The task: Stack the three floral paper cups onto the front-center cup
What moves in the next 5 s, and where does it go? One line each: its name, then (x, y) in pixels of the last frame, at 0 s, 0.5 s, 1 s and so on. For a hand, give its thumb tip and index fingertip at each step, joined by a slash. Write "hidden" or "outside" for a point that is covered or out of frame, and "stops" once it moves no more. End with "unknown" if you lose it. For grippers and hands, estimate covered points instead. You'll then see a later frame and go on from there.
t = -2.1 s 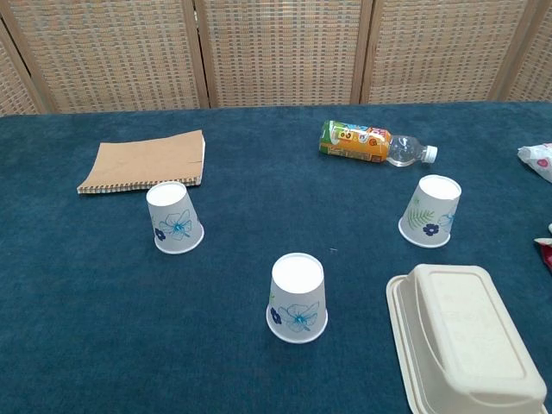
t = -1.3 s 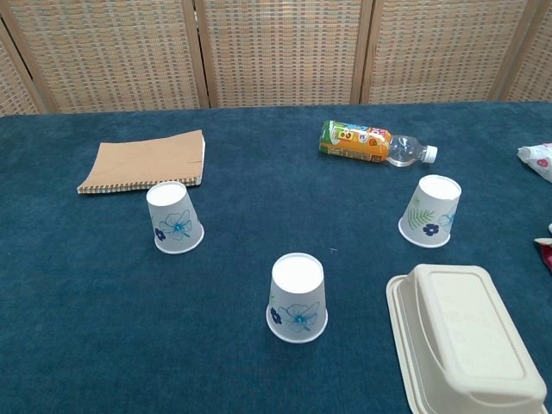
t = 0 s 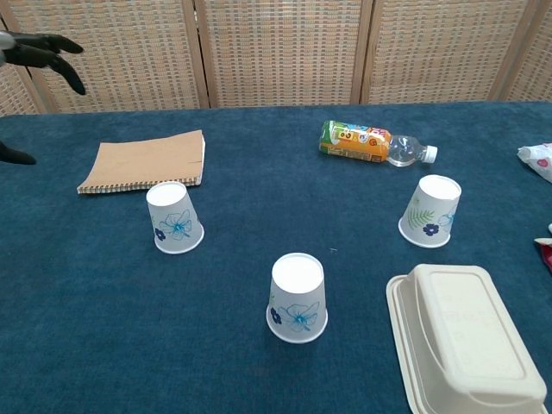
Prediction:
white floral paper cup: (175, 218) (175, 218) (175, 218) (174, 217) (193, 204) (250, 209) (282, 241) (298, 288) stops
left robot hand: (34, 161)/(84, 93) (122, 194)/(161, 150) (140, 213)/(172, 176) (150, 214)/(173, 180) (165, 204)/(186, 163) (216, 209)/(241, 159) (244, 231)/(281, 174) (232, 242)/(298, 153) (168, 209)/(225, 108) outside outside

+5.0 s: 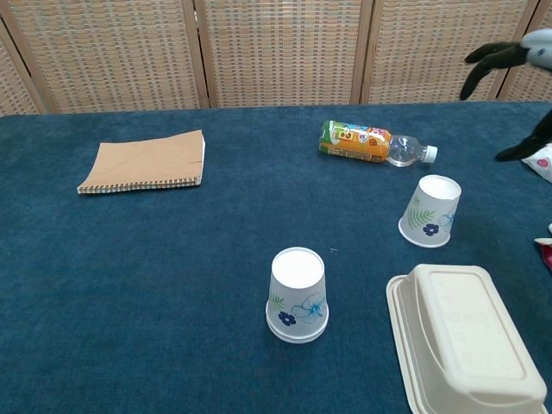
white floral paper cup: (430, 211) (430, 211) (430, 211) (429, 211) (423, 207) (408, 195) (383, 213) (336, 232) (309, 249) (303, 276) (298, 287)
right robot hand: (497, 158)/(462, 98) (451, 178)/(427, 140) (460, 191)/(433, 155) (458, 204)/(432, 169) (443, 206)/(424, 172) (434, 195)/(411, 155) (417, 216)/(386, 164) (371, 238)/(339, 181) (348, 252)/(313, 191) (356, 258)/(317, 191) (381, 236)/(341, 162)

